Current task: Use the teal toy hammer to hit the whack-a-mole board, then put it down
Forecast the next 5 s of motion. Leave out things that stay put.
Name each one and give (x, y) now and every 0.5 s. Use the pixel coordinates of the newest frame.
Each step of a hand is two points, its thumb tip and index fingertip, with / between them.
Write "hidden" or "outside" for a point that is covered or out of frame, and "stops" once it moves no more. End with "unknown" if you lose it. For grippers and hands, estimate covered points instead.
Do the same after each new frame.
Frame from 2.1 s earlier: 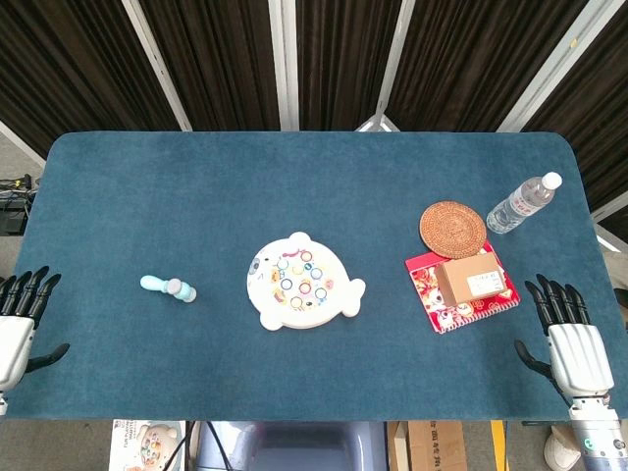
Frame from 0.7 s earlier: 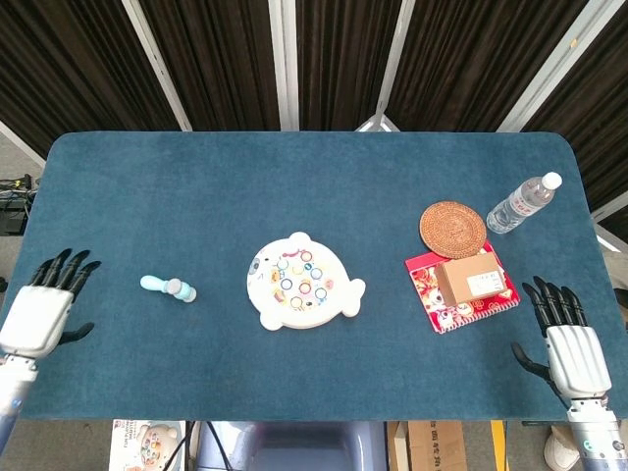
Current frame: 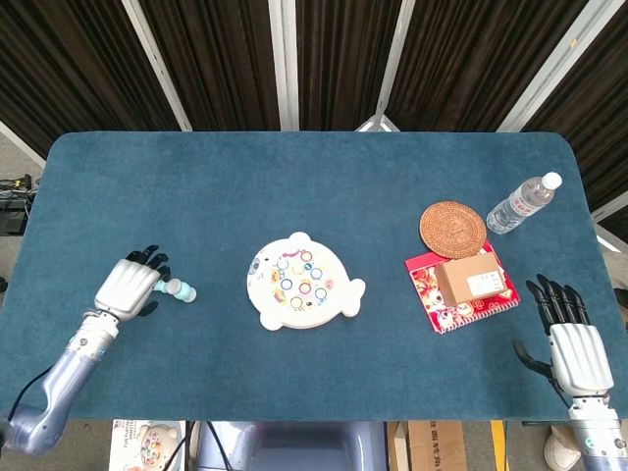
teal toy hammer: (170, 287) (170, 287) (170, 287) (170, 287) (170, 287) (170, 287) (170, 285) (173, 278) (187, 264) (227, 239) (278, 244)
left robot hand: (157, 303)/(169, 269) (164, 298)/(175, 266) (165, 299)/(175, 267) (169, 295)/(178, 266) (174, 294)/(183, 269) (174, 294)/(183, 270) (174, 290)/(181, 268) (177, 284)/(182, 263) (191, 271)/(196, 249) (231, 246)/(238, 223) (279, 249)/(292, 226)

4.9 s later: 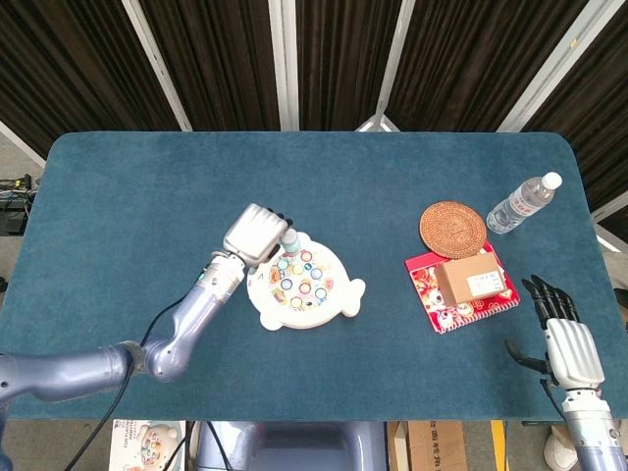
teal toy hammer: (278, 242) (279, 250) (274, 255) (276, 252) (281, 254) (284, 259) (274, 257) (250, 246) (213, 259) (195, 272) (192, 279)
left robot hand: (279, 247)/(291, 224) (282, 254)/(294, 234) (277, 258)/(289, 237) (280, 256)/(292, 234) (285, 260)/(298, 237) (286, 265)/(299, 242) (277, 263)/(289, 240) (253, 255)/(261, 231) (218, 268)/(224, 244) (200, 280)/(206, 258) (195, 287)/(203, 264)

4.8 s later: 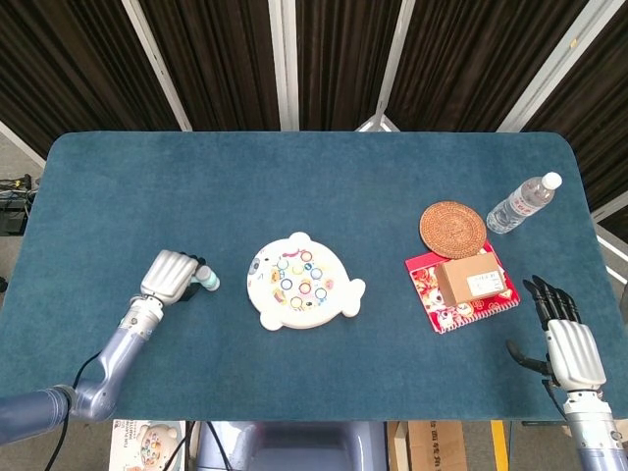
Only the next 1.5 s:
left robot hand: (198, 284)/(204, 262) (191, 292)/(200, 267) (191, 288)/(198, 262) (179, 299)/(195, 246)

